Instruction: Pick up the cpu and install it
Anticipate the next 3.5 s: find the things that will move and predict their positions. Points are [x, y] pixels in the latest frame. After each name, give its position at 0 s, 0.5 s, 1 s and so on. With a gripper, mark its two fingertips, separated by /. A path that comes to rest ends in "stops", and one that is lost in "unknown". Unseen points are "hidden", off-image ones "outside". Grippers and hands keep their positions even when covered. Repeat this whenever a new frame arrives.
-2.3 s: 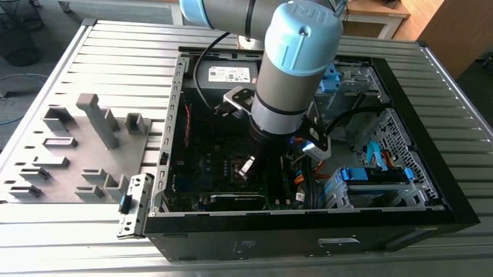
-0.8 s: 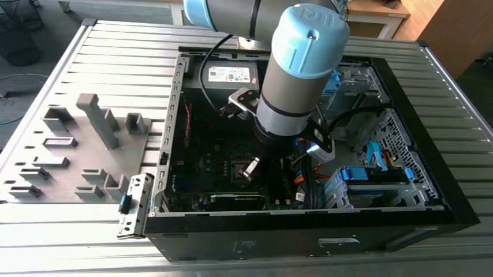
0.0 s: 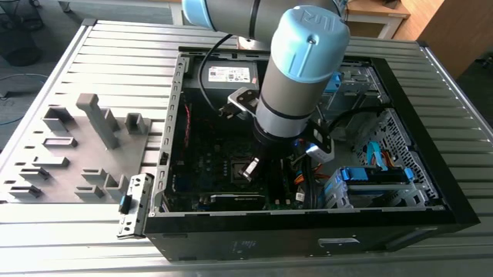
gripper: [263, 178]/[263, 179] [262, 177]/[262, 177] [263, 174]/[263, 174] [264, 168]/[264, 169] [265, 162]/[265, 163] [266, 159]/[266, 159] [264, 159]/[264, 159] [254, 159]/[253, 159]

